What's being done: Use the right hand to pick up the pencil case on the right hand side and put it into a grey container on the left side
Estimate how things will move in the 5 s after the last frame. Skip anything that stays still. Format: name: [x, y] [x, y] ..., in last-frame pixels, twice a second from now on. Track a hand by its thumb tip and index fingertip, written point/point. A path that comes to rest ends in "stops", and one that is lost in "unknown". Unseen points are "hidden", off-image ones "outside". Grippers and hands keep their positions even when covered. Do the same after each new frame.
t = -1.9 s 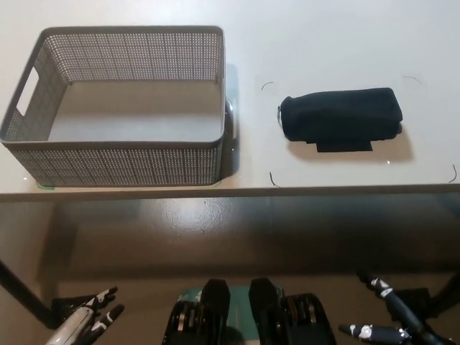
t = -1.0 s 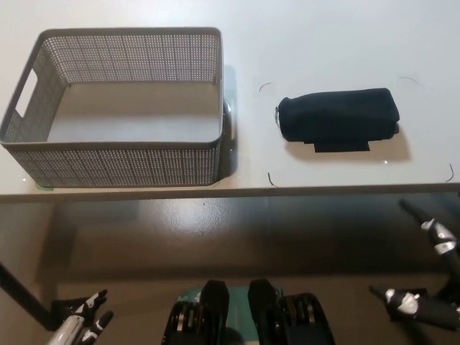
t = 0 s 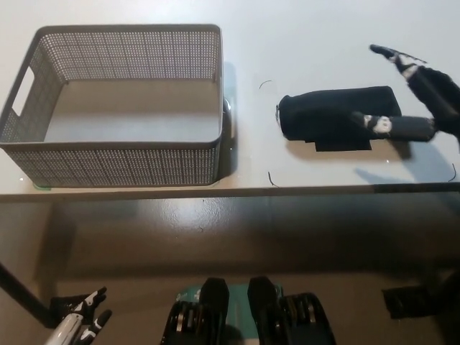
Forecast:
black pencil case: [340, 114] [340, 114] [340, 114] [340, 114] [340, 114] [340, 114] [341, 116] [342, 117] [345, 120] [349, 85] [346, 2]
left robot hand: [110, 312]/[106, 289] [112, 312]/[109, 288] [115, 312]/[110, 288] [116, 312]/[112, 287] [118, 308]/[115, 283] [120, 300]/[117, 274] [121, 294]/[117, 268] [121, 292]/[119, 265] [121, 291]/[119, 265] [122, 284]/[119, 256] [123, 285]/[120, 257]
right robot hand: [353, 116]/[371, 47] [333, 106]/[347, 51] [336, 100]/[348, 48] [326, 106]/[335, 49] [311, 113]/[318, 54] [306, 131]/[312, 75] [307, 145]/[309, 96] [311, 142]/[311, 98] [312, 135]/[319, 95] [318, 101]/[326, 59] [312, 0]/[320, 0]

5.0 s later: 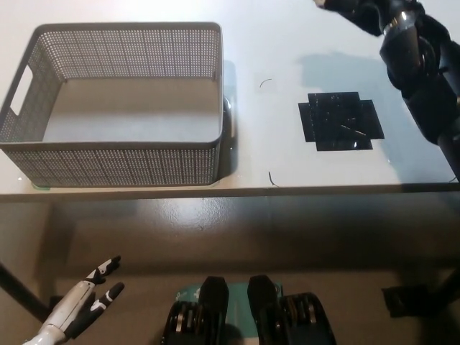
black pencil case: [346, 2] hidden [201, 1] [97, 27] [124, 54] [128, 77] [109, 86] stops
left robot hand: [123, 285]/[120, 257] [123, 287]/[120, 259] [126, 288]/[122, 262] [134, 293]/[132, 264] [138, 288]/[134, 257] [141, 284]/[136, 252] [140, 282]/[138, 251] [139, 283]/[138, 252] [137, 284]/[136, 255] [132, 287]/[131, 259] [128, 290]/[126, 265]
right robot hand: [312, 0]/[320, 0] outside outside [63, 32]/[75, 0] [80, 46]/[96, 0] [98, 56]/[114, 0] [120, 40]/[138, 0] [155, 8]/[185, 0] [233, 3]/[272, 0] [327, 21]/[374, 0] [350, 91]/[393, 21]

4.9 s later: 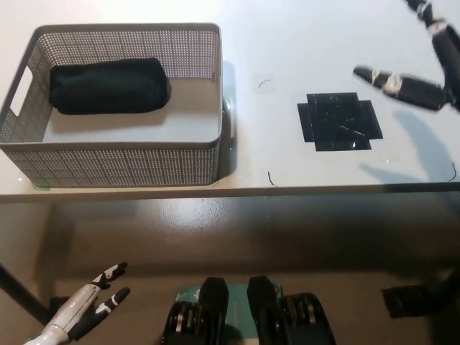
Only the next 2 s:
left robot hand: [129, 289]/[126, 264] [127, 293]/[124, 268] [124, 292]/[121, 268] [122, 284]/[120, 262] [114, 273]/[115, 253]
right robot hand: [355, 70]/[400, 0] [329, 175]/[366, 104] [327, 251]/[352, 206] [323, 281]/[345, 245] [320, 281]/[341, 246]

